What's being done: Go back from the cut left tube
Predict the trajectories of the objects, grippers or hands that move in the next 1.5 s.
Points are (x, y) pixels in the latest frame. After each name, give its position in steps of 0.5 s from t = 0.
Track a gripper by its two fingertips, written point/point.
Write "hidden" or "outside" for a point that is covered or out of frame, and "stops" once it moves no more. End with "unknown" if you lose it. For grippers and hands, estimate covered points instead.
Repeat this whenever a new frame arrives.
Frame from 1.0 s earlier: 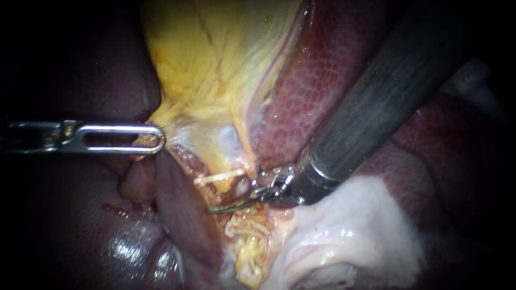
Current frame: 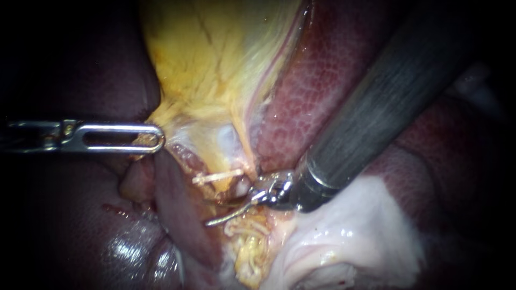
right gripper (scissors): (205, 203)/(206, 225) (220, 204)/(225, 228) (264, 181)/(275, 212) (296, 143)/(307, 178)

